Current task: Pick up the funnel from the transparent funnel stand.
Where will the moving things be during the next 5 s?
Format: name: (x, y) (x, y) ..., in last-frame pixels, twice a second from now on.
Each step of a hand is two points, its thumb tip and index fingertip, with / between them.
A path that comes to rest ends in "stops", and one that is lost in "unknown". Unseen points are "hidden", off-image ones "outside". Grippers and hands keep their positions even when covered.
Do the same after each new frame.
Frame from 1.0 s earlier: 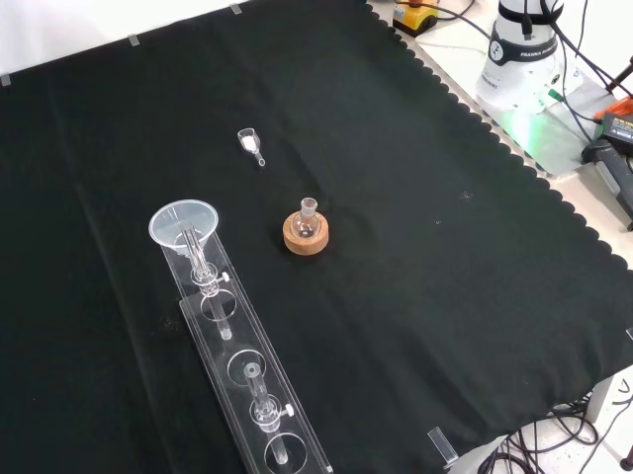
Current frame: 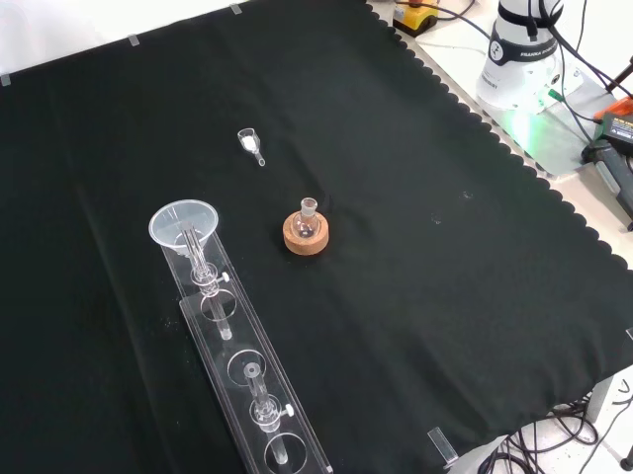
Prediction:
white and black robot hand: outside outside (289, 27)/(176, 5) (247, 67)/(131, 33) (223, 112)/(106, 84) (204, 166)/(91, 149) (212, 193)/(101, 183) (226, 213)/(117, 210) (229, 231)/(122, 229) (230, 248)/(124, 246) (230, 265)/(126, 264)

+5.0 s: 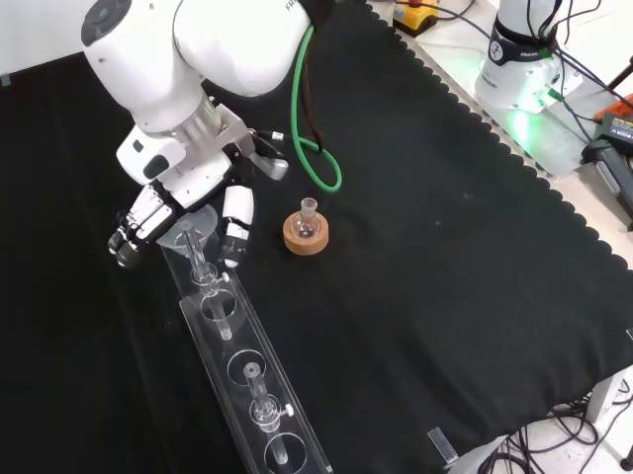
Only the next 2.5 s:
translucent plastic funnel: (185, 229) (186, 227) (200, 225) (205, 197) (210, 169) (215, 146)
transparent acrylic funnel stand: (245, 356) (252, 357) (248, 355) (245, 351) (241, 348) (238, 346)
glass tube with white stopcock: (207, 281) (216, 281) (220, 276) (221, 273) (222, 269) (223, 266)
glass tube with white stopcock: (266, 413) (271, 417) (261, 415) (254, 412) (246, 409) (240, 407)
white and black robot hand: (230, 265)/(126, 264) (228, 272)/(131, 265) (233, 275)/(140, 259) (234, 244)/(151, 225) (234, 213)/(161, 190) (234, 189)/(169, 163)

